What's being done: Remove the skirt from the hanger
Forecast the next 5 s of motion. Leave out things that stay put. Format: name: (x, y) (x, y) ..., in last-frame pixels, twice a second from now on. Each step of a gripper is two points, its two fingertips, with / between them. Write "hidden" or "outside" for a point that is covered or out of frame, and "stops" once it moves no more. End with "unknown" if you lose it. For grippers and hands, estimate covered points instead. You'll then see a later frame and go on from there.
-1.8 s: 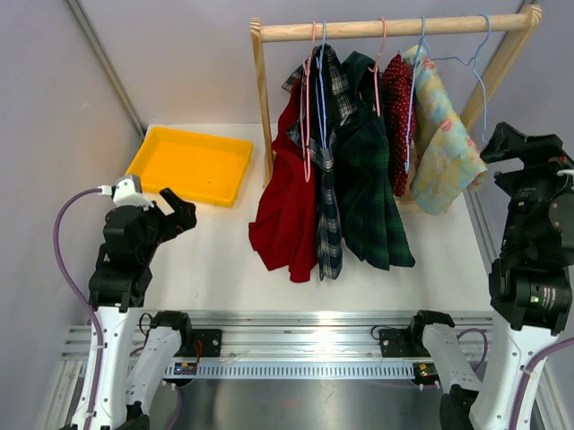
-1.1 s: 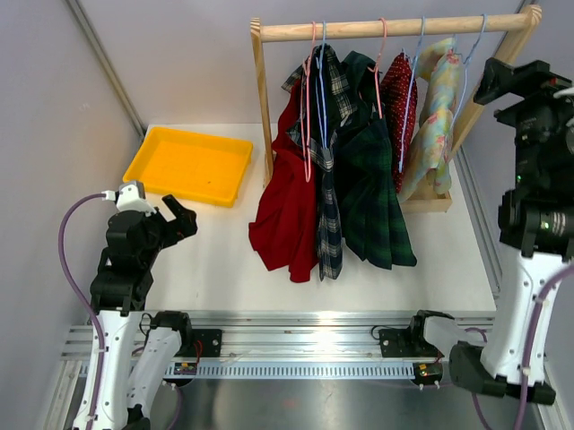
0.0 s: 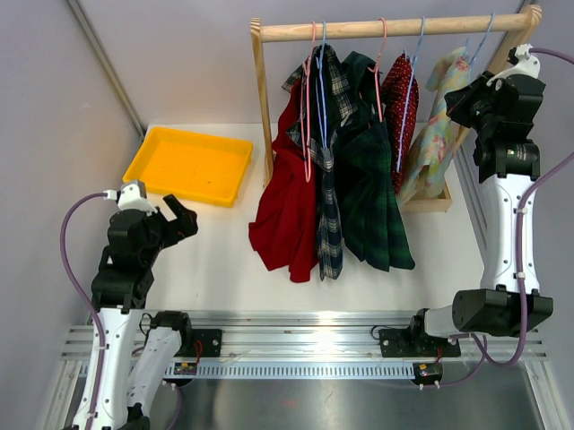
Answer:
pastel floral skirt: (435, 133) (435, 154) (432, 177) (425, 194) (424, 202) (426, 202) (419, 225) (380, 285) (324, 309) (273, 281) (228, 199)
red polka-dot skirt: (399, 120) (399, 121) (398, 122) (398, 123) (398, 124) (398, 126) (397, 129) (396, 132) (396, 134) (396, 134) (396, 129)
dark green plaid skirt: (369, 175) (368, 176) (367, 177) (365, 177) (363, 177) (362, 177) (361, 172) (359, 169) (354, 168) (354, 171) (363, 172)
light blue wire hanger: (468, 82) (468, 100) (467, 118) (458, 140) (452, 154) (453, 153) (461, 145) (462, 117) (454, 84) stops
robot's left gripper: (164, 225)/(195, 213) (166, 174)/(197, 171) (324, 135)/(357, 163) (390, 211)/(414, 249) (403, 231)/(424, 270) (392, 235)/(410, 263) (392, 266)/(392, 266) (333, 364)/(333, 364) (281, 312)/(281, 312) (245, 252)/(245, 252) (194, 153)/(194, 153)
robot's right gripper: (449, 96)/(449, 96) (465, 96)/(465, 96) (449, 135)/(449, 135) (440, 161)/(440, 161) (433, 163)/(433, 163) (433, 161)/(433, 161) (438, 157)/(438, 157) (452, 127)/(452, 127) (442, 88)/(442, 88) (432, 106)/(441, 112) (427, 133)/(456, 150)

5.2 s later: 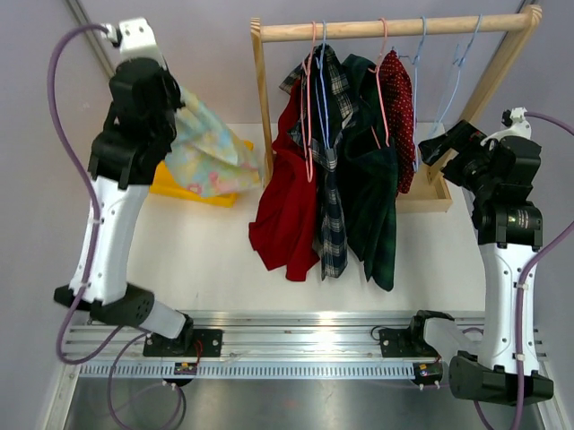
pastel floral skirt: (208, 150) (191, 166) stops
red polka-dot skirt: (396, 125) (397, 125) (397, 126) (400, 126) (403, 136) (408, 146) (418, 153) (417, 142) (430, 149) (428, 159) (428, 174)
dark green plaid skirt: (369, 172) (367, 172) (367, 172) (367, 172) (367, 173) (367, 177) (368, 193) (377, 185) (372, 185) stops
navy and white plaid skirt: (326, 154) (326, 154) (326, 154) (326, 154) (326, 155) (327, 159) (329, 172) (328, 165) stops
light blue wire hanger: (448, 85) (456, 85) (456, 88) (454, 89) (455, 91) (459, 98) (478, 127) (471, 108) (476, 109) (480, 106) (478, 115)
light blue wire hanger: (412, 93) (412, 93) (412, 93) (415, 93) (423, 92) (432, 96) (444, 116) (448, 100) (468, 113) (468, 130) (466, 130)
pink wire hanger: (379, 86) (379, 86) (379, 86) (379, 86) (379, 87) (380, 93) (387, 110) (387, 100) stops
light blue wire hanger: (322, 88) (322, 88) (322, 88) (322, 88) (322, 89) (323, 95) (326, 110) (327, 99) stops
pink wire hanger: (308, 106) (308, 106) (308, 106) (308, 106) (308, 107) (309, 112) (310, 126) (310, 113) stops
wooden clothes rack: (381, 112) (381, 112) (381, 112) (381, 112) (381, 113) (383, 117) (389, 134) (393, 131) stops
robot's left gripper: (161, 84)/(161, 84) (161, 123)/(192, 116) (154, 130)/(187, 119) (168, 182)/(200, 175) (174, 185)/(206, 179) (254, 142)/(288, 159) (387, 217)/(408, 253) (398, 206)/(422, 242) (409, 205)/(432, 244) (437, 217)/(446, 230) (431, 235)/(434, 239)
robot's right gripper: (422, 144)/(449, 161) (421, 145)/(450, 160) (432, 122)/(462, 136) (408, 80)/(433, 94) (412, 87)/(412, 87) (425, 92)/(425, 92) (438, 114)/(438, 114) (439, 93)/(439, 93) (459, 106)/(459, 106) (461, 126)/(461, 126) (461, 122)/(461, 122)

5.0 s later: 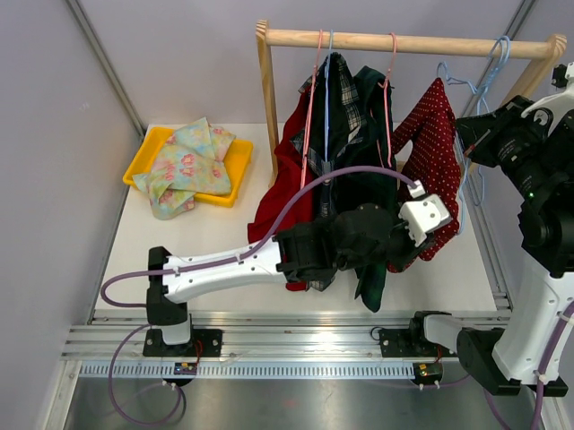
red polka-dot skirt: (428, 175) (433, 176) (418, 220) (380, 289) (351, 314) (284, 269) (191, 141) (210, 158) (212, 163) stops
light blue wire hanger: (478, 115) (475, 108) (469, 108) (468, 104) (459, 99) (479, 99) (469, 99) (455, 97) (471, 103) (467, 101) (455, 97)
light blue wire hanger: (466, 130) (469, 130) (466, 119) (456, 98) (443, 92) (451, 98) (433, 94) (432, 96) (449, 100) (441, 100) (436, 97)
robot's left gripper: (430, 238)/(434, 243) (431, 251)/(431, 251) (408, 324)/(408, 324) (345, 388)/(345, 388) (299, 333)/(299, 333) (242, 193)/(242, 193) (171, 55)/(171, 55) (167, 125)/(199, 116) (163, 139)/(198, 126) (175, 161)/(210, 152) (176, 168)/(211, 159)
robot's right gripper: (460, 121)/(460, 121) (465, 121)/(465, 121) (458, 116)/(458, 116) (454, 86)/(454, 86) (438, 90)/(438, 90) (431, 99)/(466, 113) (438, 119)/(474, 134) (446, 123)/(483, 137) (421, 81)/(451, 86) (374, 100)/(387, 103) (381, 109)/(381, 109)

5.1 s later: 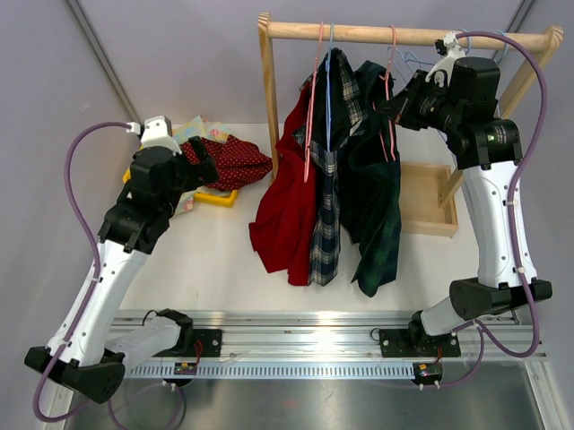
dark green plaid skirt: (371, 179) (375, 179) (380, 187) (383, 196) (383, 203) (381, 208) (314, 299) (265, 250) (226, 205) (206, 185) (205, 187)
plain red skirt: (287, 197) (287, 197) (287, 197) (287, 197) (287, 197) (285, 195) (288, 186) (287, 180) (285, 182) stops
light blue wire hanger: (453, 97) (450, 97) (464, 101) (473, 104) (472, 104) (471, 104) (467, 96) (471, 100) (478, 104) (471, 107) (466, 102)
light blue wire hanger: (435, 97) (439, 97) (446, 100) (447, 104) (444, 106) (447, 106) (434, 89) (440, 102) (443, 106) (450, 107) (446, 102)
pink wire hanger: (388, 95) (402, 97) (416, 106) (433, 119) (441, 125) (436, 119) (415, 107) (401, 104) (418, 111) (438, 114) (434, 107)
light blue wire hanger: (328, 91) (328, 91) (328, 93) (327, 95) (326, 95) (326, 96) (326, 96) (325, 92) (322, 95) stops
pink wire hanger: (312, 105) (312, 105) (312, 107) (311, 108) (310, 108) (308, 108) (308, 108) (306, 104) (301, 106) stops
robot's left gripper: (179, 168)/(214, 160) (281, 146)/(323, 166) (368, 234)/(396, 264) (391, 209)/(418, 227) (370, 207)/(387, 213) (389, 222)/(389, 222) (318, 213)/(318, 213) (239, 161)/(239, 161) (163, 90)/(163, 90) (151, 81)/(151, 81) (167, 79)/(178, 78)
robot's right gripper: (381, 109)/(381, 109) (395, 92)/(395, 92) (399, 105)/(399, 105) (452, 126)/(452, 126) (436, 126)/(436, 126) (433, 120)/(433, 120) (409, 112)/(409, 112) (397, 102)/(397, 102) (421, 117)/(421, 117) (437, 119)/(437, 119) (427, 123)/(466, 135)

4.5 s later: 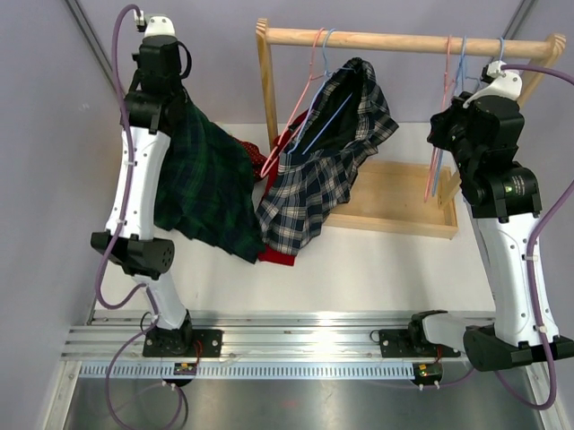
navy and white plaid skirt: (323, 161) (324, 164) (326, 167) (326, 167) (326, 167) (327, 166) (336, 162) (364, 170) (373, 176) (381, 178) (384, 192)
plain red skirt: (280, 186) (285, 186) (289, 186) (289, 186) (289, 186) (289, 186) (293, 186) stops
pink wire hanger: (439, 115) (433, 106) (427, 102) (421, 109) (427, 107) (418, 103) (421, 105) (428, 109) stops
light blue wire hanger: (320, 100) (323, 98) (326, 97) (326, 97) (326, 97) (327, 97) (341, 99) (375, 104) (387, 107) (400, 110) (417, 121)
pink wire hanger: (296, 107) (301, 107) (305, 107) (305, 107) (305, 107) (306, 108) (310, 108) stops
robot's left gripper: (150, 81)/(150, 81) (163, 79)/(183, 79) (177, 141)/(208, 142) (186, 173)/(225, 173) (183, 207)/(220, 204) (182, 212)/(219, 208) (194, 208)/(231, 209) (286, 180)/(327, 200) (361, 235)/(394, 266) (388, 243)/(394, 248) (379, 292)/(379, 292)
robot's right gripper: (437, 119)/(437, 119) (428, 123)/(466, 135) (410, 120)/(446, 120) (337, 88)/(363, 85) (313, 119)/(329, 117) (315, 120)/(321, 119) (338, 120)/(338, 120) (373, 121)/(373, 121) (383, 127)/(383, 127) (402, 130)/(402, 130) (418, 123)/(418, 123)

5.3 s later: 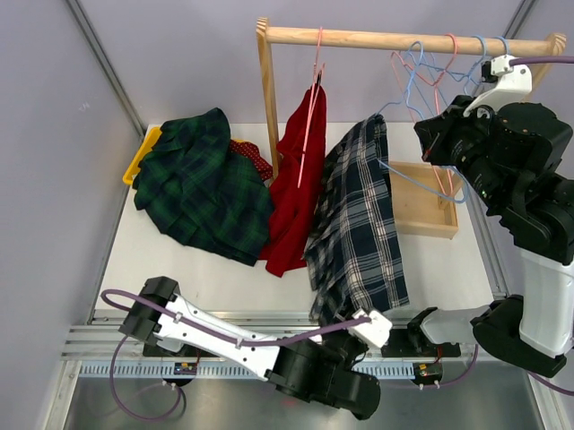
navy and white plaid skirt: (357, 228) (350, 233) (348, 252) (317, 242) (266, 203) (213, 176) (219, 175) (230, 183) (233, 182) stops
plain red skirt: (296, 185) (293, 183) (296, 184) (296, 182) (298, 178) (292, 175) (297, 172) stops
pink wire hanger: (432, 109) (432, 109) (432, 109) (431, 109) (430, 109) (427, 109) (424, 108) (426, 109) (426, 109) (423, 108) (420, 106)
light blue wire hanger: (420, 139) (430, 163) (413, 116) (405, 115) (402, 110) (397, 108) (398, 112) (403, 107) (395, 107) (392, 105) (390, 104)
pink wire hanger: (311, 108) (311, 108) (311, 108) (311, 108) (303, 104) (300, 100) (304, 100) (304, 100) (304, 100) (303, 100) (300, 99)
robot's left gripper: (355, 307)/(355, 307) (356, 222)/(356, 222) (351, 273)/(351, 273) (297, 235)/(297, 235) (224, 124)/(224, 124) (171, 49)/(171, 49) (177, 65)/(179, 65) (161, 89)/(192, 93) (171, 115)/(211, 113) (197, 152)/(235, 154) (193, 164)/(231, 165)
robot's right gripper: (421, 124)/(421, 124) (442, 150)/(442, 150) (410, 98)/(410, 98) (402, 108)/(402, 108) (404, 118)/(418, 119) (390, 129)/(433, 132) (392, 136)/(434, 139) (363, 135)/(400, 130) (302, 114)/(330, 109) (264, 116)/(286, 113) (262, 110)/(280, 109)

